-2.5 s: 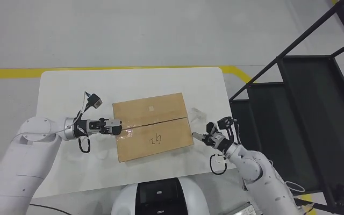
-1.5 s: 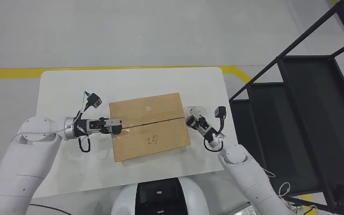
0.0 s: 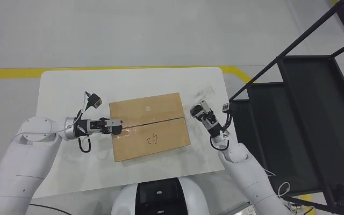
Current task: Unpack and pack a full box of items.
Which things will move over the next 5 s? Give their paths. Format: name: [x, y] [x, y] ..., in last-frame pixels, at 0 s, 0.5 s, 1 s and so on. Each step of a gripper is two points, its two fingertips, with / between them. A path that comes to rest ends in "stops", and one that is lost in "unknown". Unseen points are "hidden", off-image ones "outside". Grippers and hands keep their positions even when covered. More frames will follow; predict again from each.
clear packing tape strip: [199, 102] [176, 110] [157, 116] [157, 117] [157, 117] [157, 117] [157, 117] [158, 117] stops
robot's left gripper: [121, 127]/[120, 122] [121, 128]/[121, 123] [120, 128]/[120, 123] [119, 128]/[119, 123] [119, 123]/[116, 119] [117, 122]/[112, 119] [115, 123]/[110, 120] stops
robot's right gripper: [203, 101]/[193, 107] [200, 106]/[188, 107] [178, 113]/[173, 112] [165, 119]/[165, 115] [164, 137]/[169, 111] [155, 143]/[157, 105] [148, 141]/[148, 106] [150, 136]/[154, 101] [155, 132]/[159, 102] [149, 125]/[157, 96] [145, 122]/[153, 97]

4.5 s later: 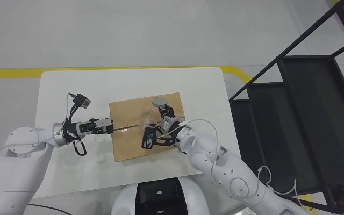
clear packing tape strip: [158, 117] [160, 116] [160, 117] [153, 124] [144, 124] [146, 125] [147, 127] [147, 128] [147, 123] stops
robot's left gripper: [115, 125]/[111, 121] [116, 125]/[111, 121] [116, 125]/[111, 121] [116, 125]/[112, 121] [115, 125]/[110, 121] [112, 125]/[106, 121] [111, 120]/[103, 116] [114, 115]/[100, 112] [112, 116]/[99, 112] stops
robot's right gripper: [149, 125]/[157, 96] [145, 122]/[153, 97] [146, 111]/[146, 110] [145, 119]/[145, 119] [135, 135]/[132, 112] [135, 147]/[128, 109] [131, 147]/[132, 106] [152, 142]/[161, 110] [144, 139]/[156, 113] [139, 132]/[151, 107] [135, 137]/[146, 111]

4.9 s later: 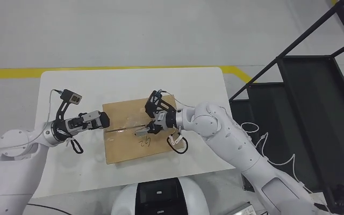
clear packing tape strip: [146, 120] [146, 125] [145, 126] [143, 123] [142, 123] stops
robot's left gripper: [111, 118]/[98, 114] [111, 118]/[98, 114] [112, 118]/[98, 113] [108, 116]/[92, 112] [94, 109]/[71, 107] [76, 104]/[46, 100] [63, 99]/[27, 94] [65, 100]/[30, 94] [61, 101]/[24, 96] [54, 103]/[14, 97] [56, 100]/[14, 93]
robot's right gripper: [135, 135]/[147, 110] [135, 146]/[145, 119] [127, 145]/[137, 117] [116, 144]/[130, 120] [102, 144]/[118, 121] [91, 148]/[107, 124] [120, 135]/[134, 116] [125, 134]/[141, 125] [106, 126]/[125, 122] [91, 131]/[111, 125] [121, 113]/[135, 114]

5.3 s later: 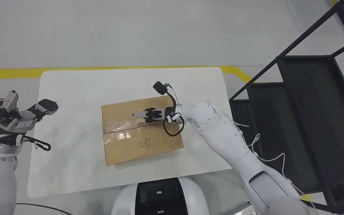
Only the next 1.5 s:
robot's left gripper: [54, 99]/[11, 93] [60, 96]/[18, 88] [72, 96]/[37, 85] [80, 95]/[50, 83]
robot's right gripper: [133, 114]/[146, 115] [159, 109]/[168, 113] [195, 91]/[197, 91] [202, 89]/[203, 87]

